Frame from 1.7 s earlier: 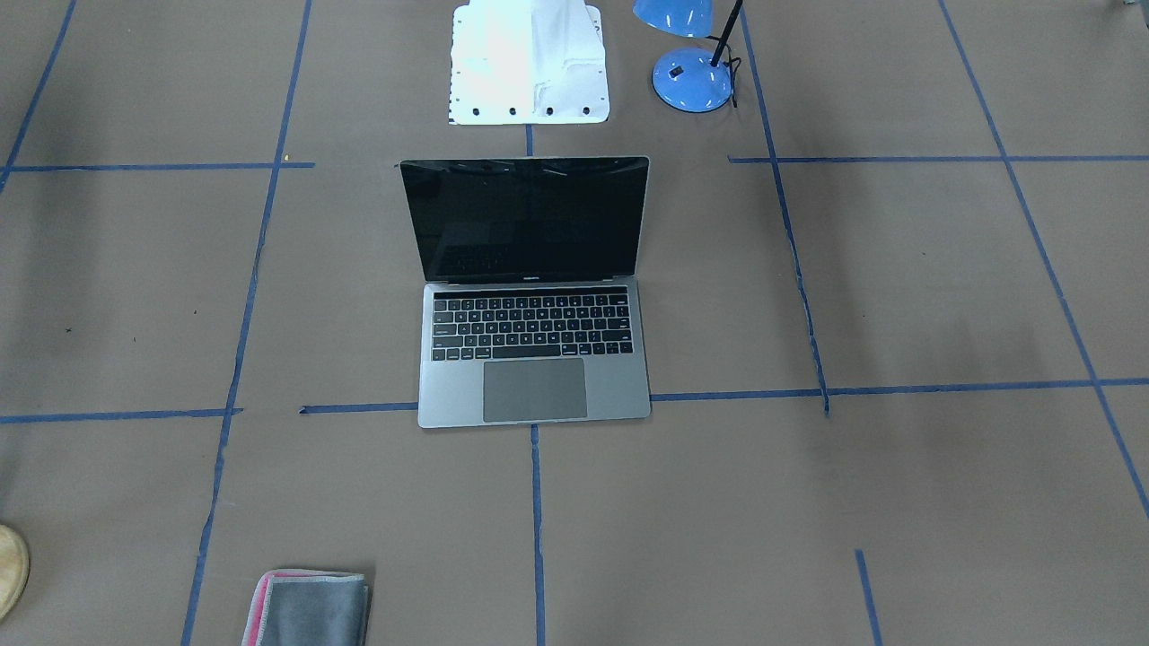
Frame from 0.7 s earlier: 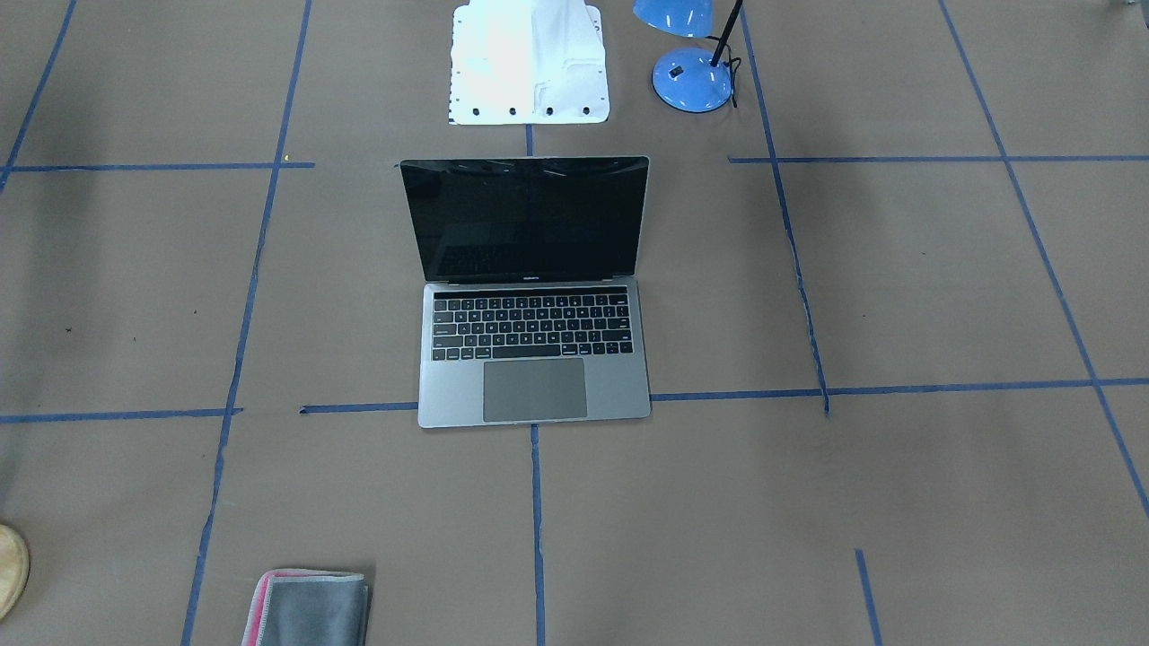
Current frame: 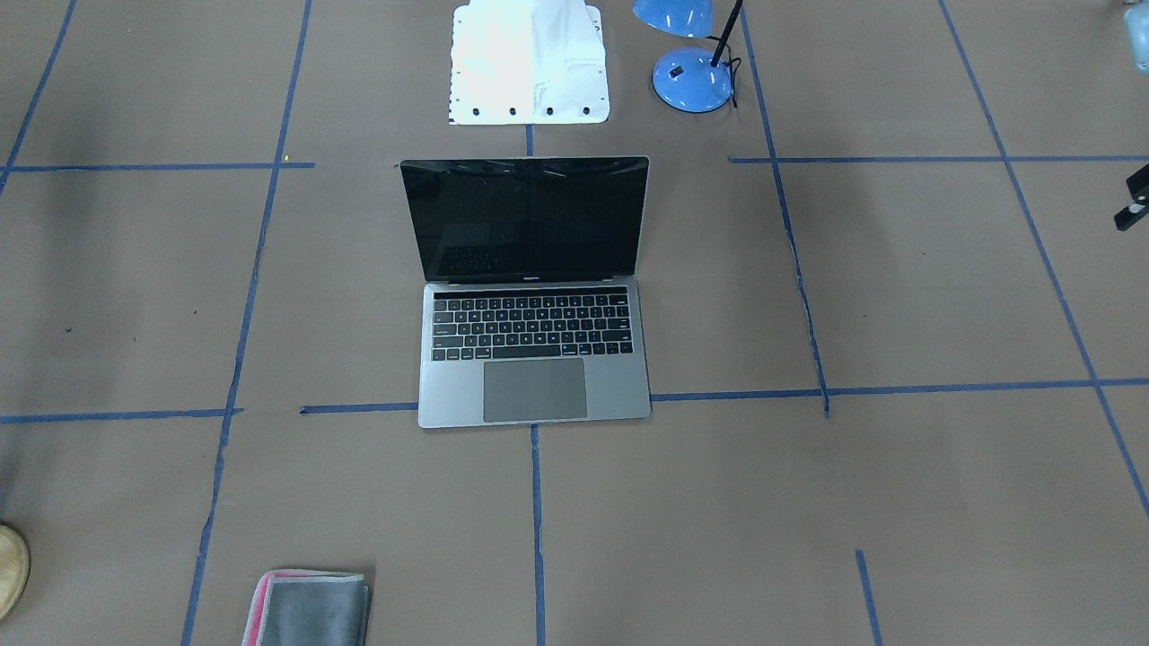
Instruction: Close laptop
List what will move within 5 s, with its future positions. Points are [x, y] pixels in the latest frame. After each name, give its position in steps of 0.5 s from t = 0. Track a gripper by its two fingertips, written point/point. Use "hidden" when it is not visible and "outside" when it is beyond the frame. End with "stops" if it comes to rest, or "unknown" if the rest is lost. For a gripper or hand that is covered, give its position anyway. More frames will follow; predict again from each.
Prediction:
robot's left gripper: outside/[1122, 225] [1045, 241]/[985, 221] [912, 217]/[863, 195] [784, 172]/[738, 149] [709, 156]/[667, 135] [644, 145]/[639, 142] [621, 151]/[620, 151] [616, 154]/[615, 153] [616, 154]/[615, 153] [618, 157]/[618, 157] [623, 172]/[623, 172]
robot's right gripper: outside [106, 195]/[52, 223] [257, 157]/[212, 186] [346, 115]/[304, 145] [402, 98]/[378, 120] [424, 109]/[423, 110] [433, 117]/[432, 117] [433, 139]/[433, 139] [438, 162]/[437, 162] [434, 169]/[434, 169] [427, 176]/[426, 177]

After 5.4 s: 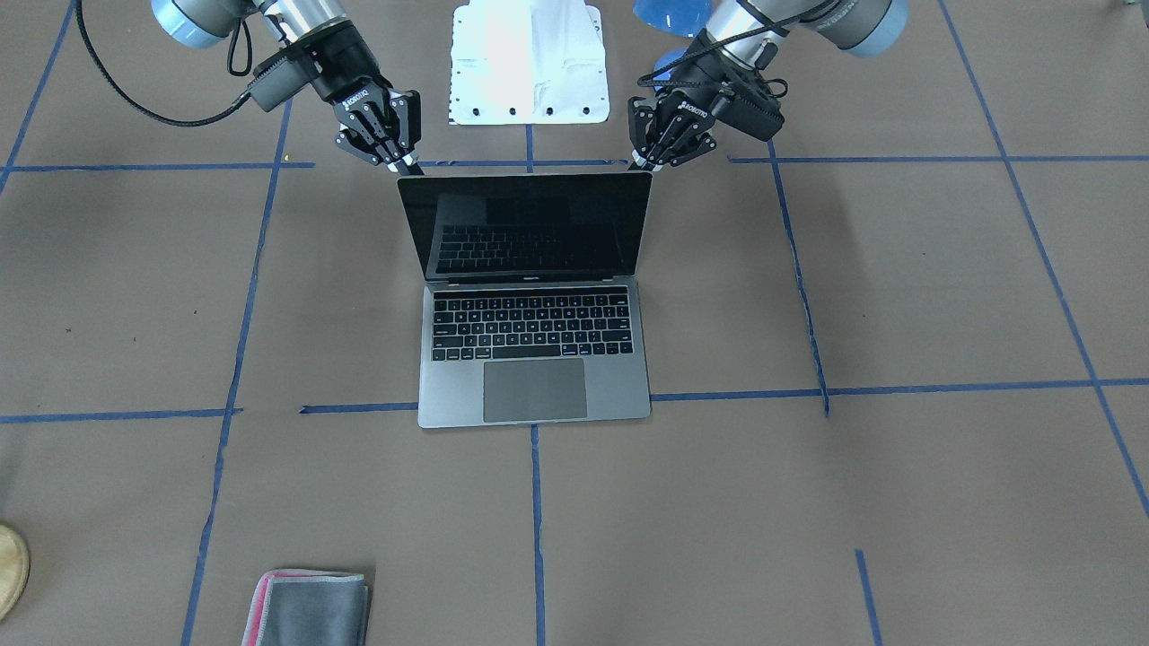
silver laptop: [530, 298] [531, 318] [532, 339] [533, 350] stops
robot's left gripper: [630, 183]/[630, 183] [630, 209]/[630, 208] [631, 241]/[630, 241] [633, 272]/[633, 272] [635, 310]/[634, 310] [633, 355]/[633, 355] [645, 358]/[625, 360] [683, 326]/[625, 333] [743, 294]/[679, 298] [875, 248]/[804, 245] [1096, 224]/[1018, 211]
robot's right gripper: [421, 183]/[421, 184] [427, 209]/[427, 209] [422, 246]/[422, 246] [427, 292]/[426, 292] [437, 340]/[437, 340] [440, 378]/[438, 378] [446, 374]/[427, 372] [433, 344]/[403, 342] [389, 320]/[339, 319] [248, 290]/[173, 299] [5, 253]/outside

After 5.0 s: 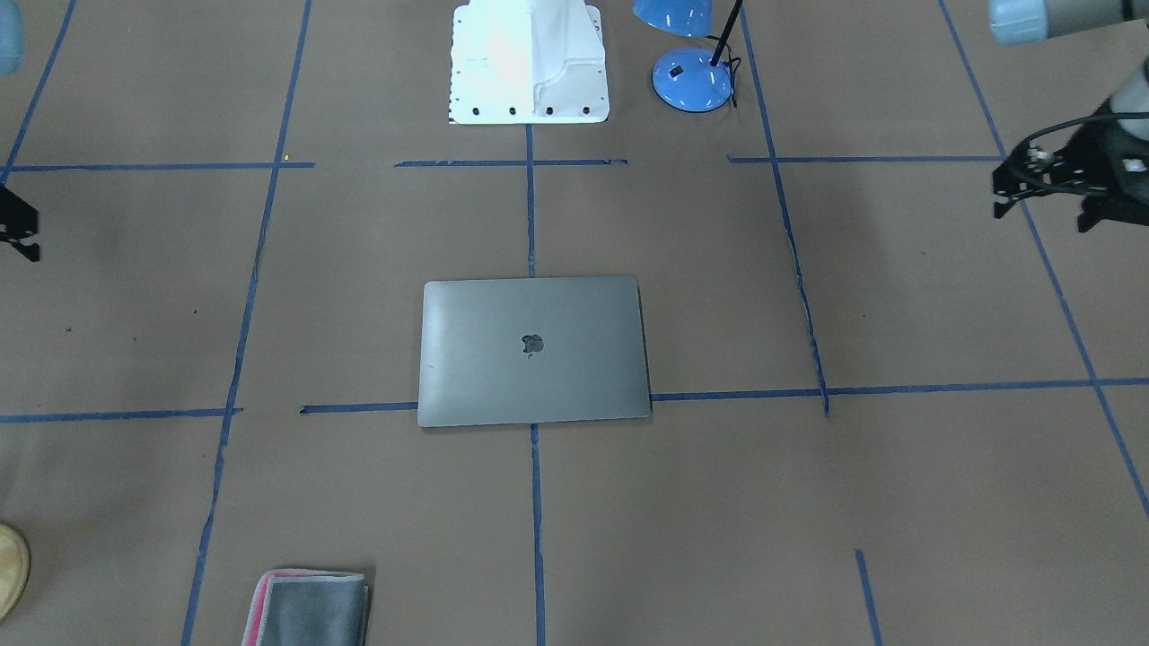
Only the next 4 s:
robot's left gripper: [1076, 226]/[998, 213] outside/[1133, 190] outside/[1142, 171] outside/[1136, 168] stops
robot's right gripper: [26, 258]/outside outside outside stops

